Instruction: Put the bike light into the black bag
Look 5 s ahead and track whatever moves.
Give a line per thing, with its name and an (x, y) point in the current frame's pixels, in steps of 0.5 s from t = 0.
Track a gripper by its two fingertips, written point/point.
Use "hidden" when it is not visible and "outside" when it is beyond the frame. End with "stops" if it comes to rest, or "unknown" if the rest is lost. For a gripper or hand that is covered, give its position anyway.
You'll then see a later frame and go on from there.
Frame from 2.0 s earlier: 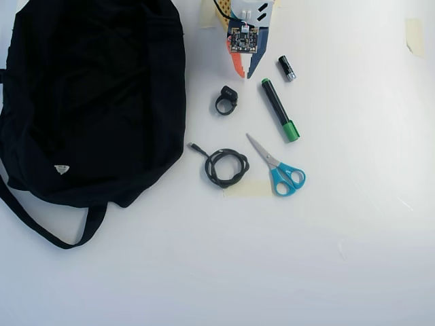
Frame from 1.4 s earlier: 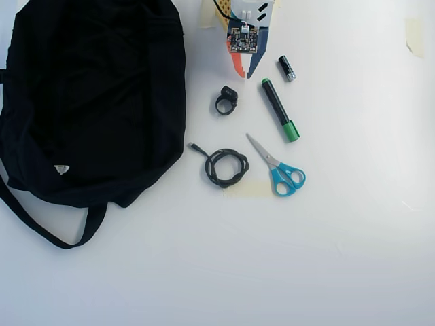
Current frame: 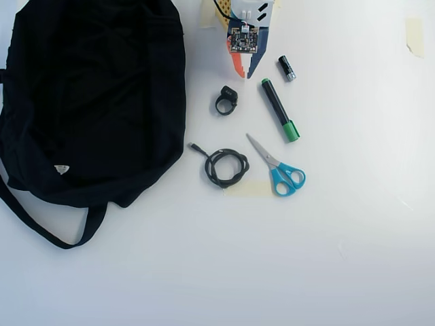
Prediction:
gripper with orange and blue fingers: (243, 77)/(248, 78) (252, 90)/(257, 91) (270, 126)/(277, 126) (273, 175)/(282, 177) (265, 204)/(275, 205) (260, 180)/(269, 181) (252, 133)/(259, 132) (244, 97)/(249, 96) (234, 87)/(240, 84) (224, 96)/(236, 84) (215, 107)/(234, 87)

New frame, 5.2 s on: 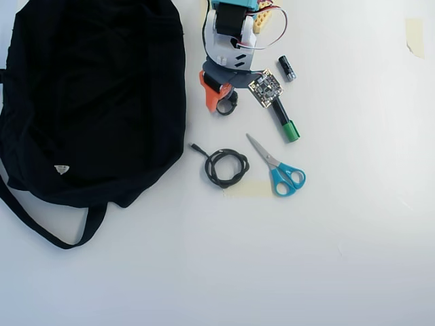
black bike light with ring strap: (226, 101) (226, 101) (226, 101) hidden hidden hidden (246, 105) (243, 101) (228, 97) (181, 83) (115, 65)
gripper with orange and blue fingers: (211, 112)/(233, 88) (206, 119)/(232, 91) (204, 126)/(231, 98) (205, 129)/(230, 101) (214, 117)/(230, 99) (228, 104)/(234, 100) (237, 109)/(243, 105) (235, 106)/(241, 104) (218, 100)/(225, 101) (171, 80)/(177, 84) (107, 57)/(111, 62)

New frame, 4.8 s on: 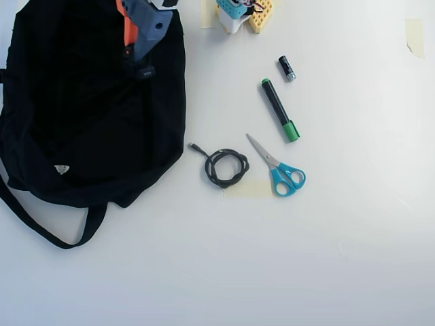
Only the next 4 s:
black bike light with ring strap: (139, 65) (90, 67) (88, 76) stops
gripper with orange and blue fingers: (129, 56)/(135, 61) (95, 54)/(112, 67) (161, 46)/(216, 82) (249, 76)/(255, 77) (247, 76)/(253, 77) (244, 83)/(249, 84) (244, 82)/(249, 82) stops

